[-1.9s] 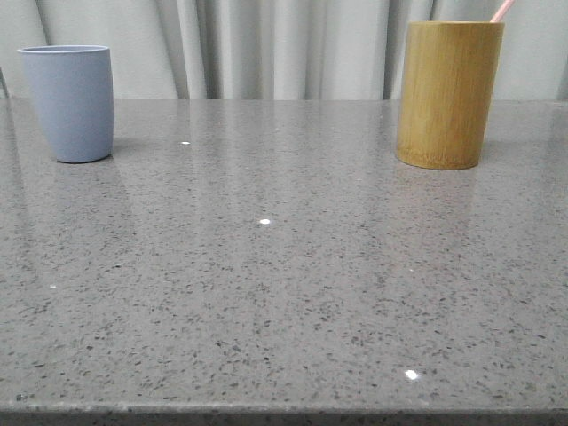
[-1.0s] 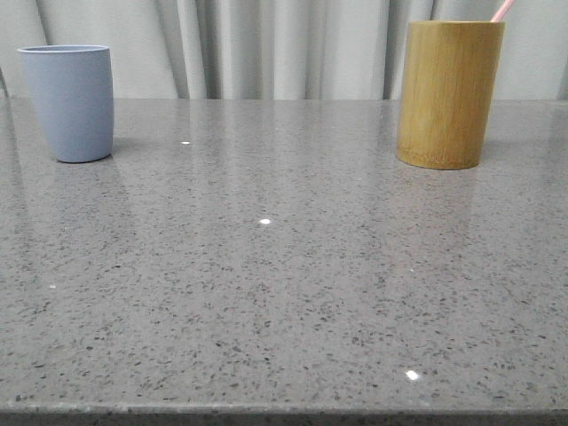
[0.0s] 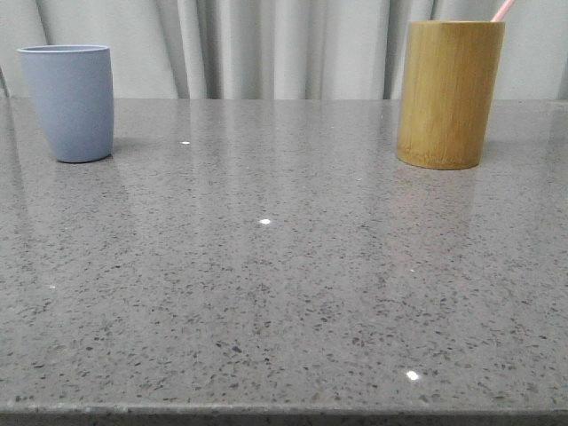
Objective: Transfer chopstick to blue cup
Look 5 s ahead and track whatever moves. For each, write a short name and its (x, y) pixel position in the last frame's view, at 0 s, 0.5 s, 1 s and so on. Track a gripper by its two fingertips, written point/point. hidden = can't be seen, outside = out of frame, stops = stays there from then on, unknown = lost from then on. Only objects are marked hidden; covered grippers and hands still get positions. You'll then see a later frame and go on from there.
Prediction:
blue plastic cup: (72, 103) (72, 103) (72, 103) (72, 103) (72, 103) (74, 96) (77, 88) (79, 80) (166, 90) (274, 104) (318, 111)
black gripper: outside outside outside outside outside outside outside (29, 35)/(47, 37) (118, 45)/(136, 48) (230, 59)/(247, 61) (274, 65)/(292, 67)

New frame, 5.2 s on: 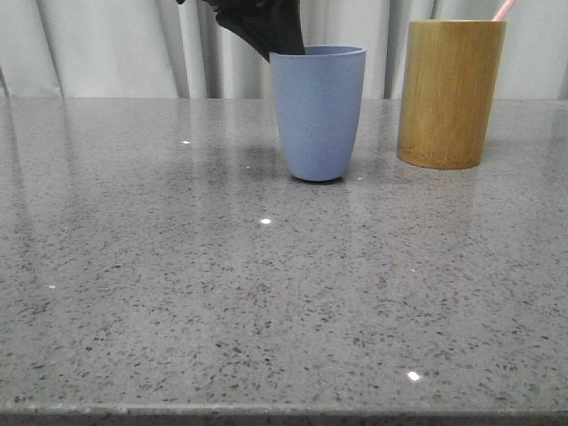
black gripper: (274, 66)/(292, 67) (265, 70)/(314, 69) outside outside outside outside outside outside outside outside outside

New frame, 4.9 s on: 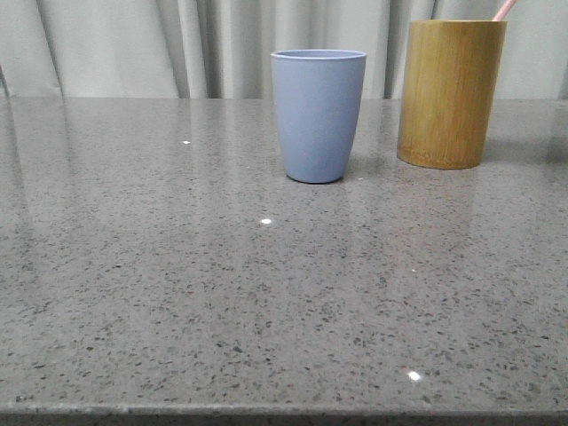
pink chopstick: (486, 35) (491, 25) hidden hidden hidden hidden hidden (362, 45) stops

